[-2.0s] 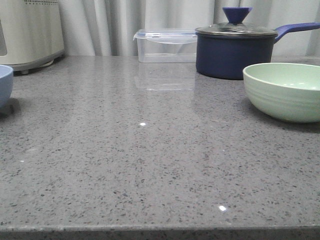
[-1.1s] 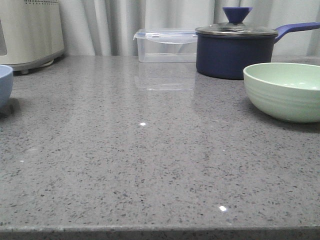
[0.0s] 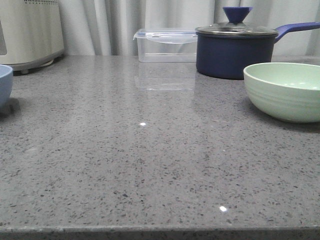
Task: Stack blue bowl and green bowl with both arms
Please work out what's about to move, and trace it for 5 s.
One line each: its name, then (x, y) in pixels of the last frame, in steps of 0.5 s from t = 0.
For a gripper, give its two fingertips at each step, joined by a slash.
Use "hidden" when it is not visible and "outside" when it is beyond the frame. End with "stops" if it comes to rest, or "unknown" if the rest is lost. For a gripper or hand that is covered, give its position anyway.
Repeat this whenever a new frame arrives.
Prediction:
green bowl: (295, 92) (295, 92) (295, 92) (293, 92) (292, 91) (290, 91) (250, 63) (162, 80) (155, 93) stops
robot's right gripper: outside outside outside outside outside outside (284, 56)/(285, 57) (199, 74)/(200, 75) (189, 79)/(196, 80) (188, 62)/(202, 64) (220, 56)/(233, 58)

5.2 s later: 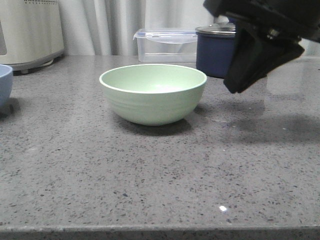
blue bowl: (4, 85) (4, 85) (4, 85) (4, 85) (4, 85) (4, 85) (4, 85) (23, 66) (57, 34) (114, 29) (153, 46)
robot's left gripper: outside outside outside outside outside outside outside outside outside (101, 1)/(102, 0) (128, 16)/(129, 16)
robot's right gripper: (230, 82)/(235, 82) (226, 102)/(227, 103) (211, 113)/(212, 113) (206, 109)/(206, 110) (203, 108)/(204, 108) stops

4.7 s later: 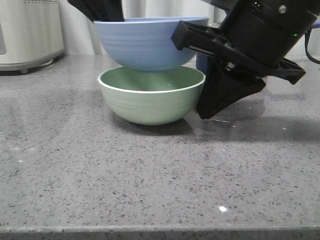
blue bowl: (151, 43) (154, 47) (151, 74) stops
robot's left gripper: (125, 14)/(127, 13) (128, 16)/(129, 16) (120, 19)/(138, 14) (120, 16)/(139, 10) outside outside outside outside outside outside outside
robot's right gripper: (203, 108)/(204, 108) (203, 108)/(204, 108) (204, 108)/(204, 108) (205, 111)/(205, 111) (238, 89)/(239, 90) outside outside outside outside stops

